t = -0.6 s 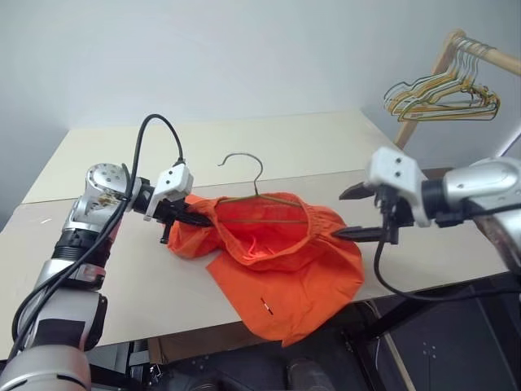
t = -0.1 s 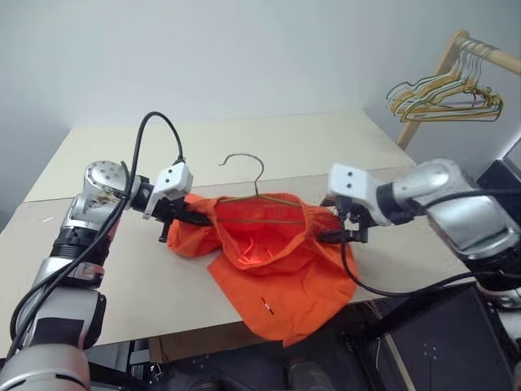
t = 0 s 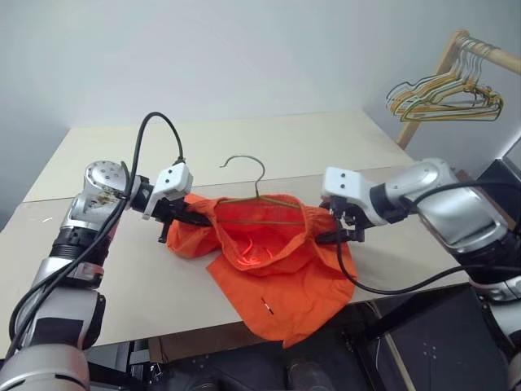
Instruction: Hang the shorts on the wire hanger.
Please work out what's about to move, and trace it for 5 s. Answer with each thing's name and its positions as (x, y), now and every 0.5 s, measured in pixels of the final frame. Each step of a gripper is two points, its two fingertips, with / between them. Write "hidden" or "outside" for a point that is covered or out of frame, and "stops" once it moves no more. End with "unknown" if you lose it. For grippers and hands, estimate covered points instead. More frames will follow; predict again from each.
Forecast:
orange shorts: (274, 260) (287, 261) (301, 262) (336, 251) (405, 227) (460, 228) (471, 243) (478, 253) (479, 254) (483, 265) (497, 303)
wire hanger: (259, 205) (294, 204) (330, 203) (389, 193) (447, 179) hidden hidden hidden hidden hidden hidden
left gripper: (212, 220)/(211, 224) (216, 188)/(219, 204) (220, 157)/(226, 184) (230, 135)/(238, 170) (240, 130)/(248, 164) (241, 126)/(250, 160) (244, 128)/(253, 163) (245, 130)/(256, 165) (242, 137)/(257, 168) (223, 168)/(244, 197) (209, 201)/(231, 231)
right gripper: (317, 209)/(314, 239) (337, 229)/(335, 249) (357, 250)/(355, 260) (393, 253)/(391, 257) (450, 230)/(449, 234) (493, 226)/(491, 231) outside outside outside (396, 134)/(356, 158) (345, 175)/(322, 206)

